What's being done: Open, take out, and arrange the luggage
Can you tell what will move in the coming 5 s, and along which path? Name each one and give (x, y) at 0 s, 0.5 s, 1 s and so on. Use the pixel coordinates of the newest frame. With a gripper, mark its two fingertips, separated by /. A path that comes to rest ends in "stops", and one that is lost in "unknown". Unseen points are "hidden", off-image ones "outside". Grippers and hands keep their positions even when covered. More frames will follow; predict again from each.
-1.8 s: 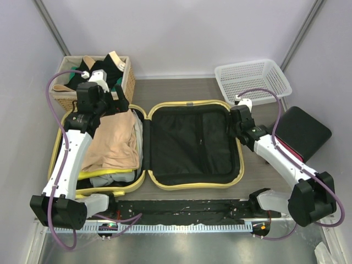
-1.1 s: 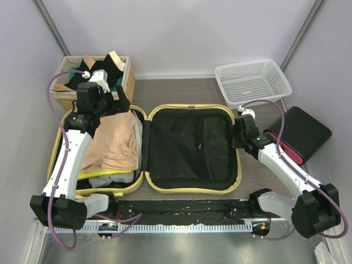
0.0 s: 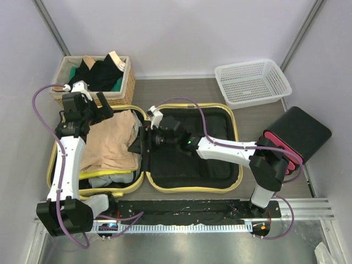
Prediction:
peach folded garment: (110, 141) (110, 141) (110, 141) (112, 141) (124, 138) (151, 136) (160, 137) (161, 137) (161, 137) (162, 137) (181, 126)
robot's left gripper: (93, 116)/(111, 109) (94, 116)/(113, 109) (95, 116)/(113, 109) (95, 116)/(114, 109) (96, 116)/(114, 109) (108, 127)/(123, 119) (122, 136)/(136, 128) (131, 136)/(141, 131) (136, 135)/(140, 133) (135, 136)/(143, 132) (125, 125)/(141, 119)
robot's right gripper: (129, 149)/(139, 145) (126, 152)/(138, 149) (127, 151)/(131, 150) (135, 147)/(135, 147) (146, 136)/(146, 135) (176, 133)/(176, 133) (184, 136)/(196, 135) (176, 130)/(187, 127) (171, 133)/(180, 131) (170, 133)/(170, 133) (195, 111)/(195, 111)

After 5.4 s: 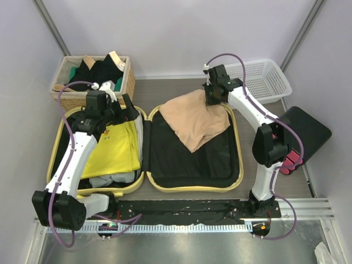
peach folded garment: (195, 118) (208, 105) (222, 93) (242, 83) (249, 81) (254, 80) stops
white plastic basket: (253, 83) (257, 83) (261, 82) stops
robot's left gripper: (121, 117)/(138, 113) (117, 116)/(135, 112) (113, 116)/(132, 113) (111, 120)/(130, 117) (109, 121)/(129, 118) (109, 121)/(129, 118) (109, 122)/(128, 119) (115, 126)/(134, 123) (124, 131)/(139, 130) (129, 132)/(134, 132) (129, 129)/(129, 129)
robot's right gripper: (209, 104)/(209, 104) (225, 89)/(225, 89) (241, 79)/(242, 79) (256, 71)/(256, 71) (270, 72)/(270, 72) (263, 74)/(271, 77) (260, 62)/(275, 66) (214, 80)/(227, 82) (206, 95)/(217, 97) (206, 96)/(217, 98) (208, 94)/(218, 95)

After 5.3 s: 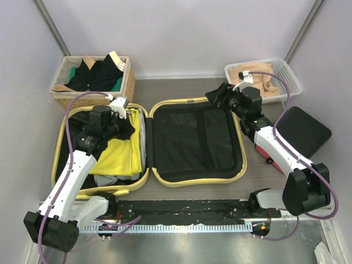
yellow suitcase with black lining: (150, 146) (150, 146) (150, 146) (150, 146) (150, 146) (150, 146) (150, 146) (150, 146) (155, 143) (159, 141) (159, 141)
yellow folded shirt: (115, 144) (152, 150) (154, 151) (154, 151) (153, 151) (154, 152) (175, 133) (204, 106) (217, 92) (229, 82) (250, 73)
light grey garment with black stripe: (117, 148) (117, 148) (117, 148) (117, 148) (117, 148) (117, 148) (117, 148) (117, 148) (122, 146) (127, 145) (127, 145)
dark blue-grey garment: hidden (107, 147) (107, 147) (107, 147) (107, 147) (107, 147) (107, 147) (107, 147) (112, 146) (116, 145) (116, 145)
robot's left gripper: (134, 129)/(134, 129) (176, 146)/(176, 147) (178, 154)/(178, 154) (179, 157)/(179, 157) (179, 157)/(179, 157) (178, 158)/(178, 158) (156, 120)/(172, 131) (129, 103)/(147, 106) (128, 107)/(147, 109) (133, 112)/(151, 113) (152, 128)/(168, 129)
robot's right gripper: (206, 94)/(217, 95) (193, 103)/(202, 105) (182, 131)/(191, 133) (182, 130)/(190, 132) (177, 137)/(186, 137) (173, 143)/(174, 143) (198, 115)/(200, 115) (225, 96)/(228, 96) (243, 81)/(246, 81) (247, 73)/(250, 73) (269, 67)/(272, 67)

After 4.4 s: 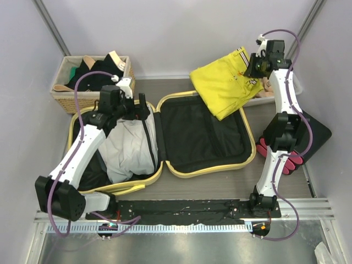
yellow suitcase with black lining: (159, 141) (159, 141) (159, 140) (156, 143) (155, 145) stops
yellow folded shirt: (227, 83) (248, 73) (253, 73) (254, 73) (256, 74) (257, 76) stops
light grey garment with black stripe: (127, 145) (127, 145) (126, 145) (123, 147) (121, 148) stops
dark blue-grey garment: (116, 145) (116, 145) (116, 145) (113, 146) (111, 147) stops
robot's left gripper: (131, 110)/(149, 112) (151, 127)/(168, 127) (159, 139)/(165, 138) (155, 141)/(157, 141) (152, 143)/(154, 143) (149, 144)/(154, 143) (138, 120)/(158, 122) (136, 110)/(156, 112) (133, 113)/(153, 115) (132, 117)/(152, 119) (132, 117)/(152, 119)
robot's right gripper: (247, 75)/(249, 75) (266, 68)/(269, 68) (271, 67)/(274, 68) (271, 70)/(274, 70) (274, 73)/(277, 73) (274, 73)/(285, 74) (274, 53)/(289, 56) (239, 70)/(246, 71) (242, 79)/(250, 82) (242, 82)/(249, 85) (242, 66)/(244, 68)

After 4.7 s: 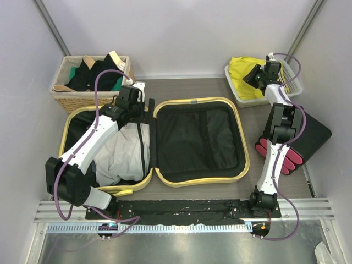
robot's left gripper: (132, 116)/(152, 119) (132, 117)/(152, 119) (133, 117)/(152, 119) (125, 120)/(144, 121) (127, 142)/(145, 141) (132, 145)/(145, 145) (139, 143)/(140, 143) (134, 138)/(134, 138) (130, 135)/(130, 135) stops
robot's right gripper: (242, 79)/(246, 81) (239, 74)/(241, 76) (239, 78)/(242, 81) (241, 78)/(249, 84) (223, 94)/(232, 98) (219, 96)/(228, 100) (219, 96)/(227, 99) (192, 99)/(201, 99) (144, 135)/(153, 130) (131, 150)/(141, 145) (121, 153)/(132, 148)

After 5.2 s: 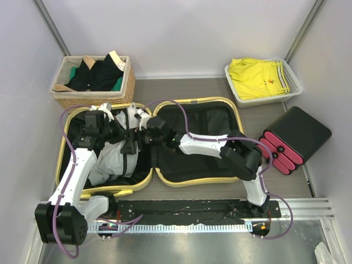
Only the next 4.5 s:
yellow suitcase with black lining: (153, 146) (153, 146) (156, 145) (159, 145) (159, 145) stops
light grey garment with black stripe: (115, 145) (114, 147) (128, 146) (141, 144) (160, 141) (180, 139) (191, 137) (193, 137) (195, 137) (196, 136)
dark blue-grey garment: hidden hidden hidden (124, 151) (140, 146) (157, 141) (167, 137) (168, 137) (171, 137) (174, 137)
robot's left gripper: (129, 134)/(129, 134) (125, 134)/(131, 131) (106, 108)/(125, 102) (102, 100)/(122, 97) (103, 103)/(123, 100) (110, 105)/(129, 101) (133, 110)/(148, 107) (151, 129)/(164, 125) (158, 133)/(171, 131) (165, 130)/(167, 130)
robot's right gripper: (121, 153)/(131, 148) (126, 152)/(126, 151) (143, 145)/(143, 145) (160, 141)/(160, 141) (173, 139)/(174, 139) (198, 141)/(198, 141) (207, 140)/(222, 139) (193, 129)/(208, 125) (189, 134)/(204, 130) (193, 135)/(208, 131)

